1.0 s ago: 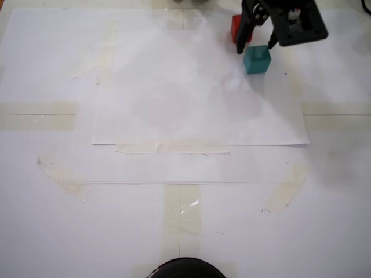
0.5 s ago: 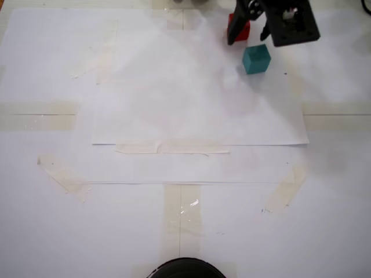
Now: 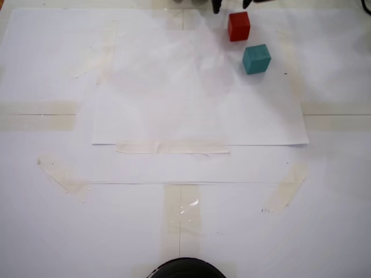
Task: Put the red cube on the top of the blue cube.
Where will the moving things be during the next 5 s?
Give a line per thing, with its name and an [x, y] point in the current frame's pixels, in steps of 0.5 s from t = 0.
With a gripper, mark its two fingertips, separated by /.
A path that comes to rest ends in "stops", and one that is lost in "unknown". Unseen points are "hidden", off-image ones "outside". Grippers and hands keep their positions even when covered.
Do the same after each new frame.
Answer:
red cube: [239, 27] [239, 27] [239, 27] [239, 27] [239, 27] [239, 27] [246, 21] [254, 13] [263, 31] [263, 42] [263, 47]
black robot gripper: [216, 13]/[245, 8] [227, 14]/[250, 10] [229, 14]/[255, 9] [223, 22]/[258, 17] [217, 29]/[253, 25] [225, 32]/[252, 28] [232, 26]/[259, 20] [239, 18]/[267, 11] [247, 37]/[275, 29] [247, 48]/[275, 41] [248, 53]/[276, 46]

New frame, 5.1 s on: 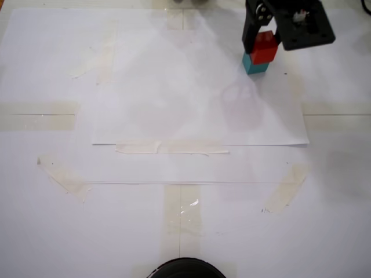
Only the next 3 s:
black robot gripper: [248, 53]/[276, 46] [248, 53]/[275, 46] [244, 54]/[275, 48] [234, 60]/[275, 54] [227, 57]/[278, 54] outside outside

